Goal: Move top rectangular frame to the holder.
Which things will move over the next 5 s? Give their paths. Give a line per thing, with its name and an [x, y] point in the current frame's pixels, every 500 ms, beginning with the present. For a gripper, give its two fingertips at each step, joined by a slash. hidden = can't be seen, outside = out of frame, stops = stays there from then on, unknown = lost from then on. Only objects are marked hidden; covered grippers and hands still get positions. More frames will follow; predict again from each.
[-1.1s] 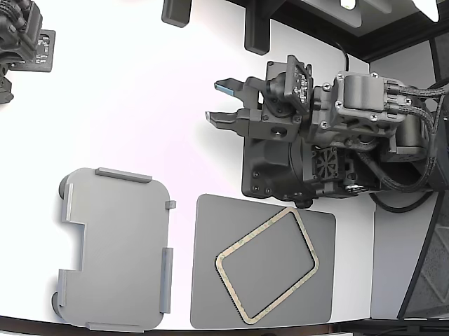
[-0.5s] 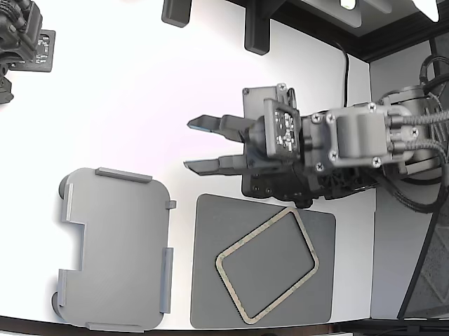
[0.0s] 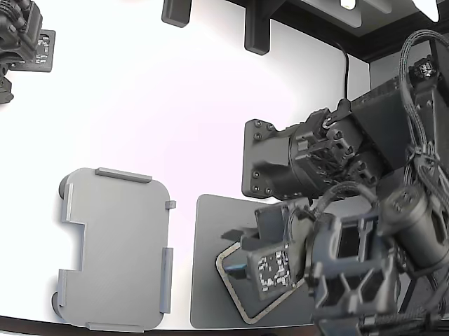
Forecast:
tan rectangular frame: [268, 264] [268, 264] [268, 264] [268, 264] [269, 265] [270, 267] [267, 278] [228, 296] [160, 273] [126, 251] [118, 250]
right gripper: [224, 270]/[221, 237] [248, 275]/[239, 250] [249, 261]/[241, 237] [245, 257]/[237, 235] [243, 256]/[237, 239] [242, 252]/[237, 243] [242, 251]/[239, 245] [227, 249]/[225, 250] [189, 234]/[187, 238] [165, 224]/[163, 227] [156, 223]/[153, 226]

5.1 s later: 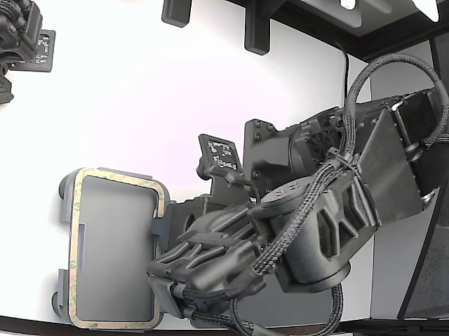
right gripper: [154, 223]/[152, 226] [160, 221]/[158, 224] [157, 225]/[155, 228] [158, 224]/[156, 228] [156, 219]/[154, 227] [156, 186]/[142, 198] [205, 97]/[194, 124] [225, 86]/[215, 118] [220, 94]/[212, 127] [211, 98]/[205, 132] [207, 96]/[201, 128]

